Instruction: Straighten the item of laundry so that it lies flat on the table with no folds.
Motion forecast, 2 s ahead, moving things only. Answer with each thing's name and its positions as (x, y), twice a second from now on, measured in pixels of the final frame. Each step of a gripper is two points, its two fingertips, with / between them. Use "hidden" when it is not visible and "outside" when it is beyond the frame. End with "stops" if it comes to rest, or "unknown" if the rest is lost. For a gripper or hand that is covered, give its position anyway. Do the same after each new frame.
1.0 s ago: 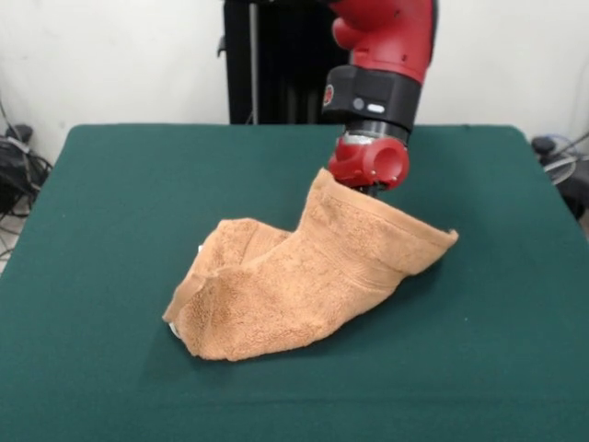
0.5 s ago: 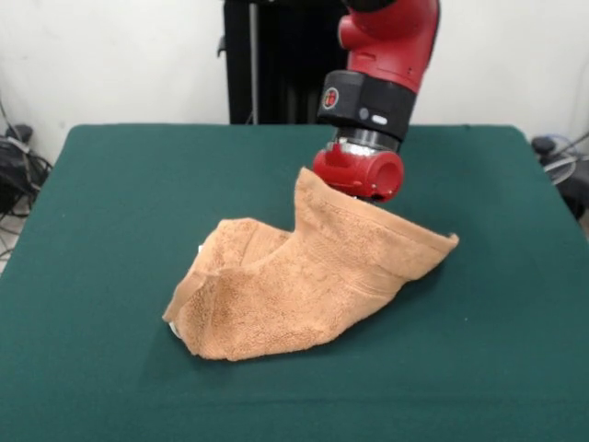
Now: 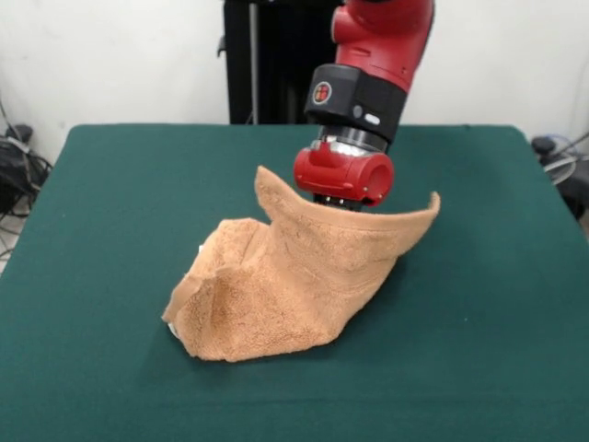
orange towel: (287, 269) (283, 283) (282, 306) (241, 308) (234, 318)
gripper: (302, 253)/(330, 261) (289, 265)/(318, 274) (266, 277)/(296, 287) (139, 300)/(152, 314) (201, 324)/(216, 331)

